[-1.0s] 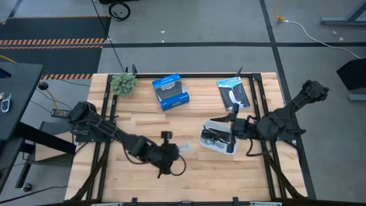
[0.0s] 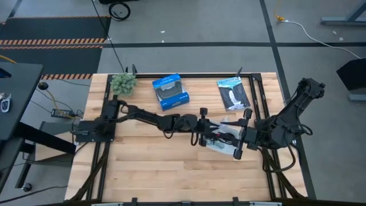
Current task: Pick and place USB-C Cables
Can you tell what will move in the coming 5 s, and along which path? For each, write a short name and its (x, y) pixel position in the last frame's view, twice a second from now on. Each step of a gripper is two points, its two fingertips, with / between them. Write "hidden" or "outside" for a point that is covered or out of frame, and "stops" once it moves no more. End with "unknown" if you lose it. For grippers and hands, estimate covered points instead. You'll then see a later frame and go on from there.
robot's left gripper: (219, 126)/(219, 127) (217, 129)/(216, 133) (213, 127)/(213, 132) (205, 129)/(204, 131) (191, 126)/(191, 128) (171, 116)/(172, 119) (153, 110)/(154, 113) (140, 106)/(140, 108) (139, 110)/(139, 111) (142, 124)/(142, 124) (142, 129)/(142, 130)
robot's right gripper: (218, 131)/(221, 123) (216, 127)/(219, 118) (216, 127)/(218, 119) (222, 120)/(224, 113) (227, 116)/(229, 109) (229, 114)/(230, 107) (231, 116)/(231, 109) (229, 118)/(229, 112) (229, 119)/(228, 113) (231, 115)/(230, 108) (229, 111)/(230, 105)

